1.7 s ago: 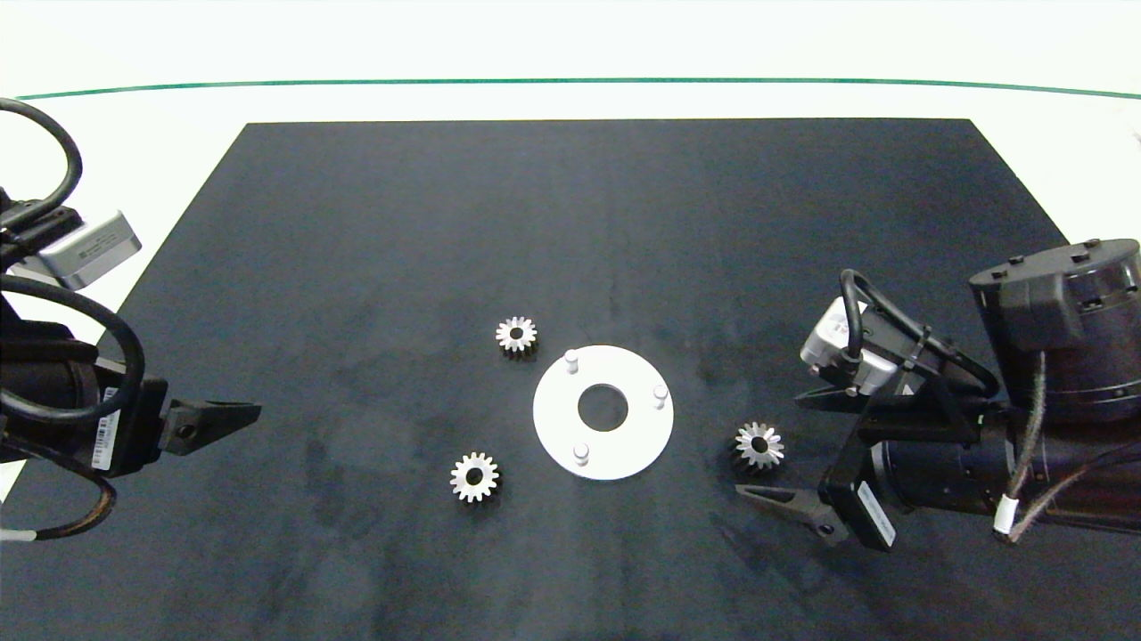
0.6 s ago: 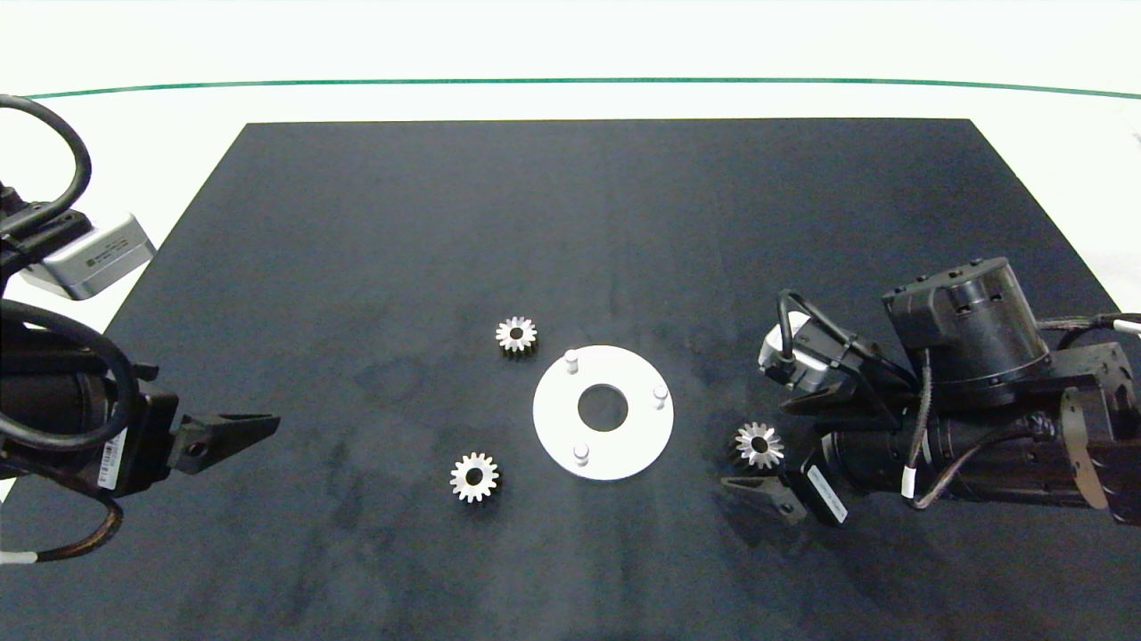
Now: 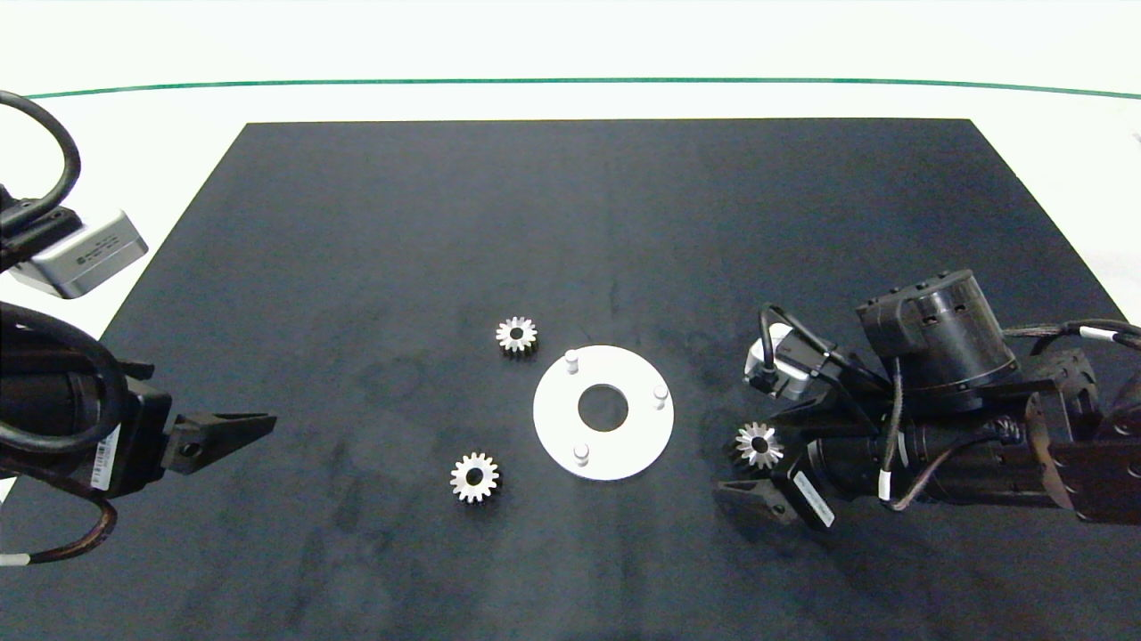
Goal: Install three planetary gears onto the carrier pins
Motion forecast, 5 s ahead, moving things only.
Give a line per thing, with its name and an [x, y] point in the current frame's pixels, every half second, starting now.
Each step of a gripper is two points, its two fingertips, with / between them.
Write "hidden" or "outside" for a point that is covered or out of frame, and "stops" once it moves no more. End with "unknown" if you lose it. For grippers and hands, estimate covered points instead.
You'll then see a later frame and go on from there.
small silver gear: [759, 447] [758, 446] [757, 444] [751, 431] [735, 393] [718, 355] [684, 354] [655, 369] [656, 376] stops
robot's left gripper: [146, 371]/[265, 418] [143, 370]/[262, 417] [142, 370]/[262, 417] [140, 369]/[260, 416] [122, 364]/[248, 411] [121, 365]/[247, 412] [116, 363]/[243, 411] [111, 362]/[239, 411] [107, 361]/[236, 410] stops
robot's right gripper: [731, 476]/[780, 415] [731, 466]/[771, 417] [738, 460]/[770, 422] [745, 455]/[767, 427] [749, 442]/[764, 424] [736, 368]/[753, 351] [668, 355]/[684, 338] [650, 375]/[666, 357] [653, 380]/[669, 362] [651, 385]/[667, 368] [654, 392]/[670, 374]

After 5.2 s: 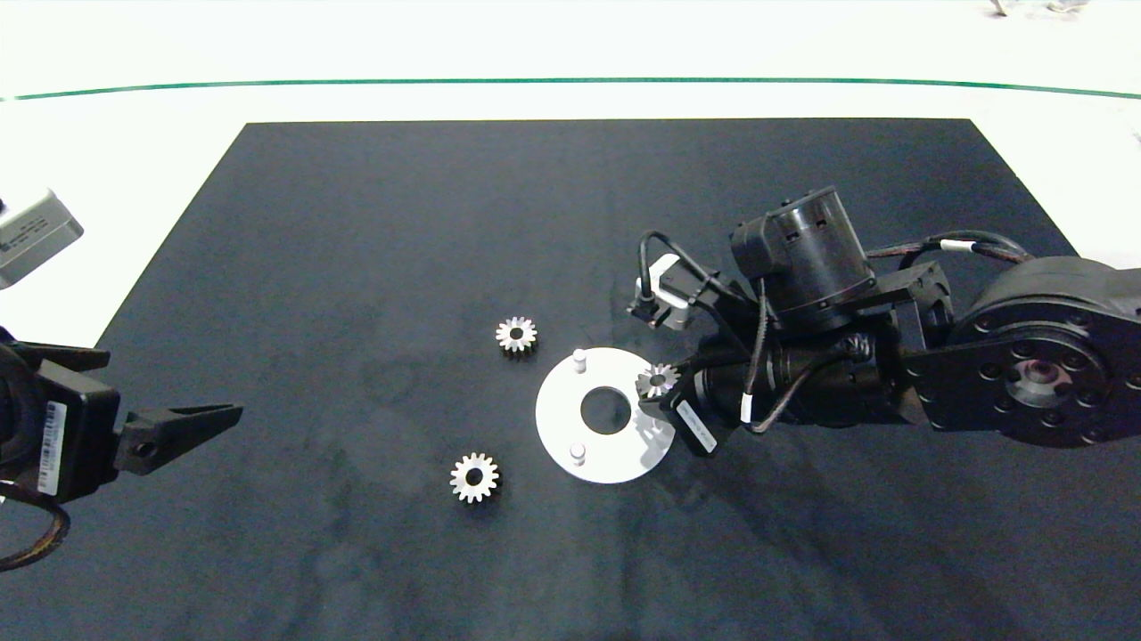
robot's left gripper: [100, 359]/[231, 408] [101, 359]/[231, 408] [101, 359]/[231, 409] [101, 360]/[231, 410] [101, 360]/[231, 409] [116, 322]/[248, 360] [227, 322]/[344, 353] [282, 360]/[389, 392] [360, 418]/[461, 473] [436, 422]/[532, 490] [448, 442]/[537, 517]
robot's right gripper: [655, 390]/[671, 372] [660, 396]/[677, 378] [663, 397]/[679, 379] [637, 421]/[702, 352] [640, 417]/[705, 349] [740, 388]/[826, 316] [959, 362]/[1088, 290] [1019, 342]/outside [1026, 345]/outside [1037, 346]/outside [1049, 338]/outside

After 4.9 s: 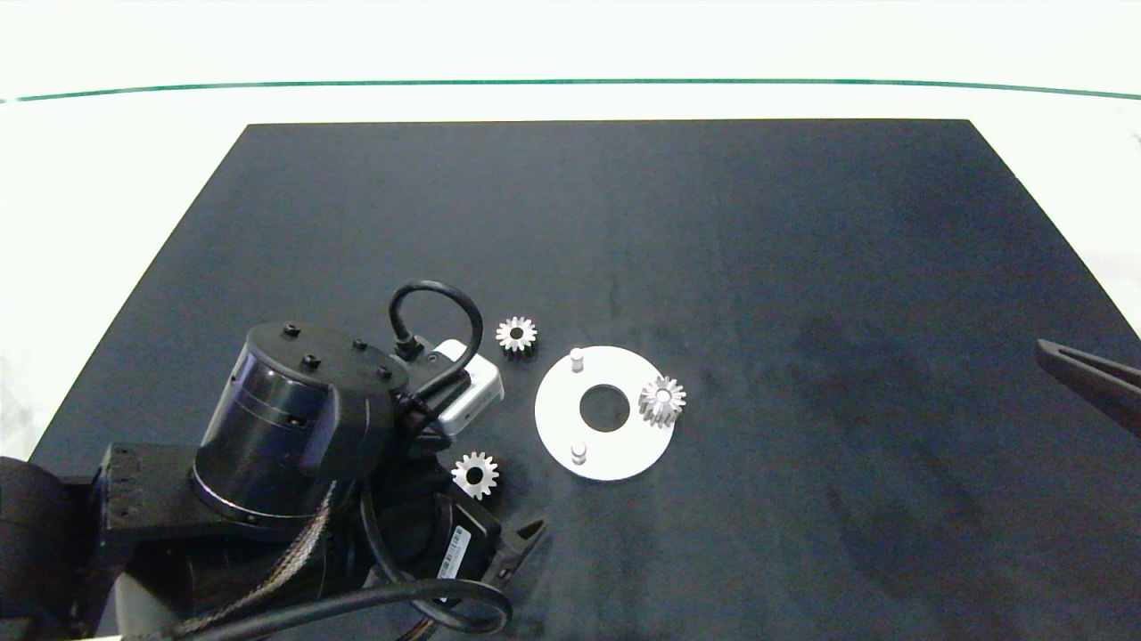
small silver gear: [474, 477] [474, 477] [474, 477] [474, 477] [475, 476] [476, 476] [480, 476] [489, 478] [497, 477] [504, 474] [531, 451]
robot's left gripper: [446, 442]/[536, 518] [431, 428]/[512, 500] [432, 431]/[511, 502] [433, 442]/[512, 512] [443, 445]/[512, 501] [450, 452]/[506, 497] [457, 461]/[501, 497] [469, 471]/[500, 497] [486, 476]/[506, 492] [500, 474]/[507, 480] [530, 456]/[530, 456]

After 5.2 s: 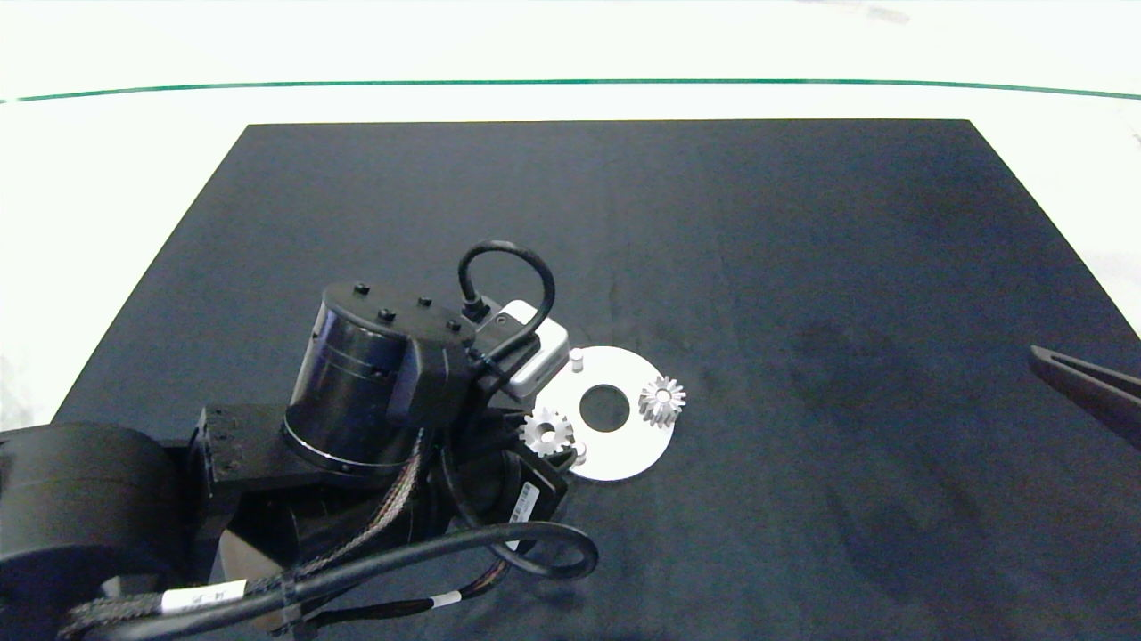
small silver gear: [547, 434] [572, 444] [578, 449] stops
robot's left gripper: [546, 438]/[546, 438] [574, 447]/[574, 447] [577, 453]/[577, 453] [579, 445]/[579, 445] [579, 444]/[579, 444] [545, 403]/[624, 482] [540, 360]/[624, 431] [485, 277]/[571, 326] [496, 279]/[575, 323] [489, 293]/[565, 335] [477, 306]/[552, 347]

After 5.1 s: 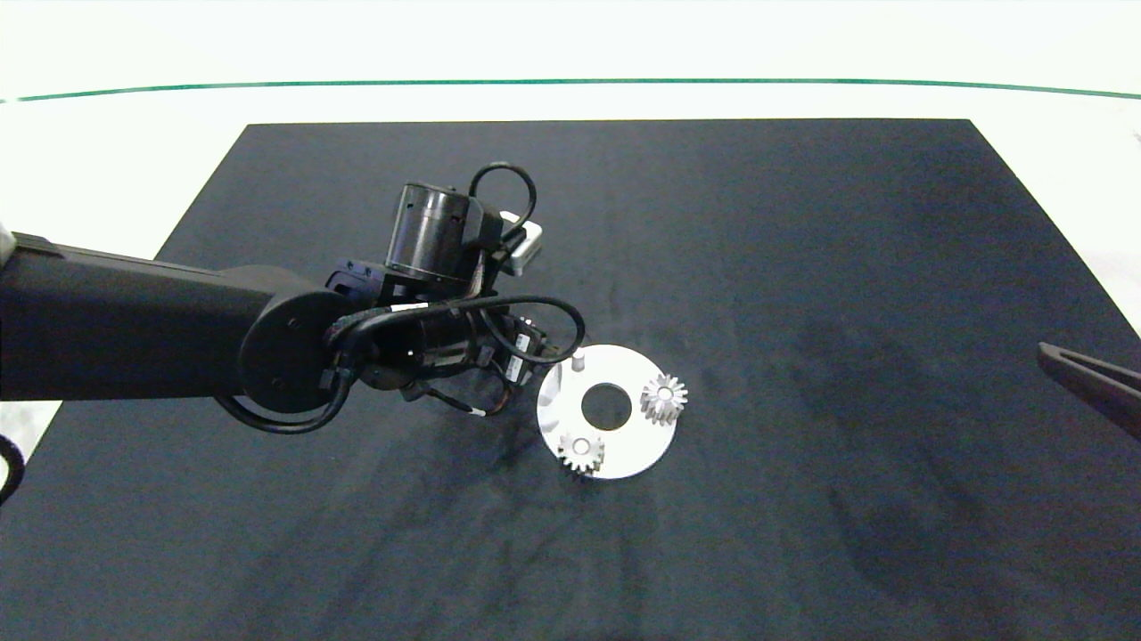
small silver gear: [515, 335] [515, 335] [518, 335] [522, 335] [526, 337] [527, 333] [533, 316] [550, 326] [566, 336] [570, 339] [559, 343]
robot's left gripper: [479, 308]/[552, 348] [489, 313]/[551, 343] [499, 320]/[551, 342] [506, 326]/[545, 343] [513, 334]/[540, 345] [517, 333]/[532, 339] [540, 323]/[545, 325] [574, 342]/[579, 345] [571, 342]/[575, 345] [533, 323]/[612, 372] [537, 317]/[616, 368]

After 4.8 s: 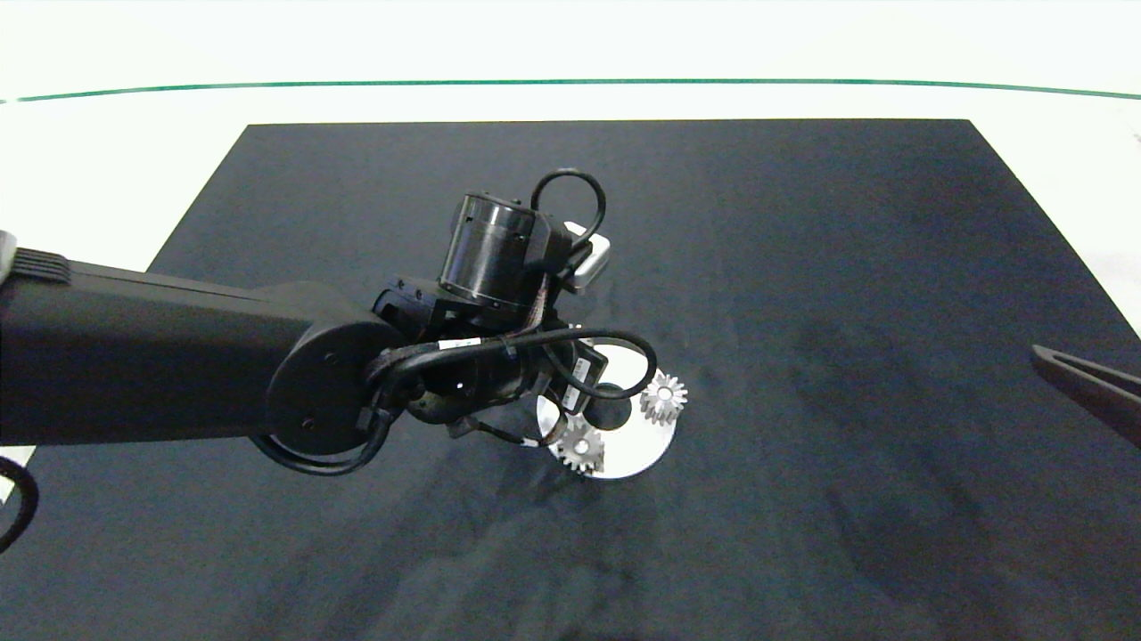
small silver gear: [570, 340] [542, 347] [514, 353] [487, 371] [480, 374] [481, 376] [485, 376] [492, 379] [494, 381] [519, 348] [558, 338]
robot's left gripper: [534, 321]/[613, 371] [539, 317]/[618, 369] [494, 312]/[570, 361] [431, 332]/[508, 378] [423, 346]/[494, 387] [442, 358]/[502, 390] [470, 364]/[516, 390] [480, 371]/[513, 390] [484, 377]/[505, 390] [510, 343]/[528, 353] [557, 327]/[577, 338]

